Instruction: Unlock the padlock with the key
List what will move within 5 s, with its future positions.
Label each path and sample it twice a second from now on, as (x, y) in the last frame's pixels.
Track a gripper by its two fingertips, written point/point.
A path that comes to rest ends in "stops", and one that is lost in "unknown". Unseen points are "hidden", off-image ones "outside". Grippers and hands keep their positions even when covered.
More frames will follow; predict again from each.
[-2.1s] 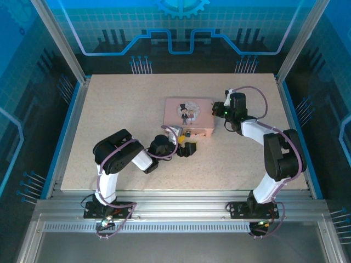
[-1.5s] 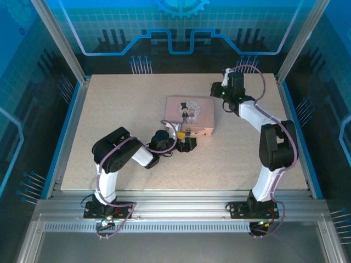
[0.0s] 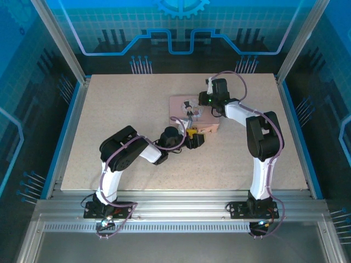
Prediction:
pink box with cartoon lid: (194, 114) (194, 114) (194, 114) (194, 114) (194, 114) (194, 114) (193, 113) (191, 114) (188, 115) stops
small blue padlock: (194, 130) (194, 131) (194, 131) (194, 131) (194, 131) (195, 131) (194, 130) (193, 130) hidden (188, 131) (185, 131)
robot's left gripper: (196, 132)/(205, 135) (188, 135)/(199, 139) (185, 133)/(197, 136) (179, 132)/(191, 132) (182, 136)/(194, 137) (185, 133)/(198, 135) (189, 133)/(202, 136) (191, 133)/(204, 137) (188, 132)/(203, 137) (189, 132)/(198, 134) (191, 133)/(197, 134)
robot's right gripper: (201, 97)/(201, 97) (201, 97)/(201, 97) (209, 94)/(210, 94) (219, 92)/(220, 92) (218, 94)/(219, 94) (215, 91)/(215, 91) (213, 91)/(214, 91) (212, 92)/(212, 92) (209, 93)/(209, 93) stops

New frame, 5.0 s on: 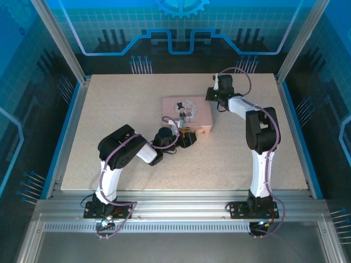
pink box with cartoon lid: (187, 115) (184, 115) (181, 115) (177, 114) (173, 114) (173, 114) (173, 114) (174, 114) (185, 114) (190, 112) (190, 112)
small blue padlock: (185, 131) (182, 131) (178, 131) (173, 131) (168, 130) (167, 130) (166, 130) (167, 130) hidden hidden hidden
small metal key: hidden hidden hidden hidden hidden hidden hidden hidden (211, 107) (212, 119) (206, 133)
robot's left gripper: (191, 133)/(197, 134) (190, 133)/(196, 133) (184, 133)/(189, 133) (176, 133)/(182, 131) (174, 134)/(181, 132) (171, 133)/(177, 132) (172, 134)/(174, 133) (174, 134)/(175, 133) (184, 133)/(185, 133) (190, 130)/(191, 130) (190, 130)/(191, 129)
robot's right gripper: (208, 93)/(209, 93) (208, 94)/(208, 94) (206, 95)/(206, 95) (202, 97)/(202, 97) (199, 96)/(200, 96) (197, 95)/(197, 95) (197, 96)/(197, 96) (202, 98)/(203, 98) (212, 105)/(213, 105) (214, 120)/(214, 120) (208, 135)/(209, 135)

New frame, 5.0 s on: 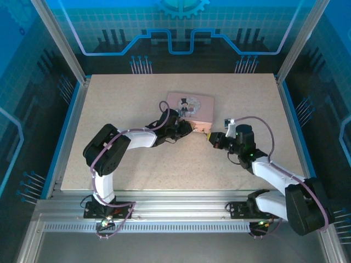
small metal key: (206, 133) (199, 135) (205, 126) (205, 128) (199, 137) (195, 134) (194, 132) (193, 131) (193, 130) stops
robot's right gripper: (209, 135)/(209, 135) (202, 137)/(202, 137) (204, 121)/(204, 121) (210, 130)/(210, 131) (198, 140)/(198, 140) (196, 135)/(196, 135) (195, 132)/(196, 133) (194, 132)/(195, 132) (194, 132)/(195, 132) stops

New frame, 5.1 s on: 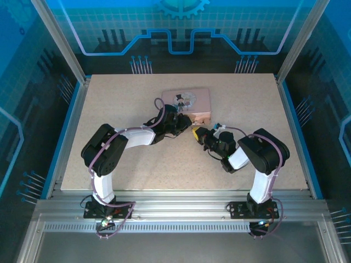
small metal key: (192, 128) (192, 127) (190, 125) (189, 124) (196, 129) hidden hidden hidden hidden (187, 130) (189, 134)
robot's left gripper: (190, 124)/(191, 123) (190, 123)/(191, 122) (190, 123)/(191, 122) (188, 122)/(189, 121) (187, 126)/(189, 125) (187, 128)/(189, 127) (187, 129)/(188, 128) (188, 128)/(189, 127) (189, 127)/(190, 127) (188, 127)/(189, 126) (188, 133)/(189, 132)
robot's right gripper: (194, 129)/(194, 129) (193, 129)/(193, 130) (192, 127)/(192, 127) (190, 125)/(190, 125) (197, 129)/(198, 134) (201, 136)/(206, 138) (191, 138)/(198, 136) (187, 134)/(194, 132) (186, 133)/(191, 131) (189, 132)/(190, 131) (190, 142)/(194, 141)

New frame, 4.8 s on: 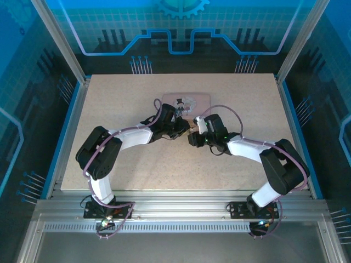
robot's left gripper: (188, 129)/(190, 128) (188, 136)/(190, 134) (188, 136)/(190, 134) (187, 135)/(189, 134) (185, 136)/(191, 133) (178, 135)/(182, 132) (178, 133)/(182, 130) (178, 132)/(182, 129) (167, 137)/(171, 133) (163, 136)/(168, 130) (159, 142)/(170, 131)
robot's right gripper: (189, 138)/(193, 136) (191, 143)/(195, 142) (188, 139)/(193, 137) (186, 140)/(190, 139) (187, 139)/(188, 139) (185, 136)/(185, 136) stops

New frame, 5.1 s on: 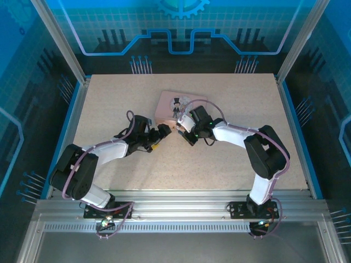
small blue padlock: (179, 130) (180, 129) (180, 129) (180, 129) (180, 128) (180, 128) (177, 125) (178, 128) (171, 124) (171, 131) hidden
robot's left gripper: (159, 143)/(170, 132) (158, 145)/(169, 134) (158, 146)/(170, 135) (158, 147)/(170, 136) (158, 147)/(170, 136) (158, 147)/(170, 136) (158, 147)/(170, 136) (159, 146)/(170, 136) (159, 146)/(170, 136) (151, 142)/(163, 131) (147, 142)/(158, 132)
robot's right gripper: (185, 136)/(185, 135) (185, 134)/(186, 134) (187, 133)/(187, 133) (187, 132)/(187, 132) (187, 131)/(187, 130) (187, 131)/(187, 130) (183, 128)/(183, 128) (184, 131)/(184, 131) (176, 126)/(176, 126) (176, 134)/(176, 133) (191, 126)/(191, 125)

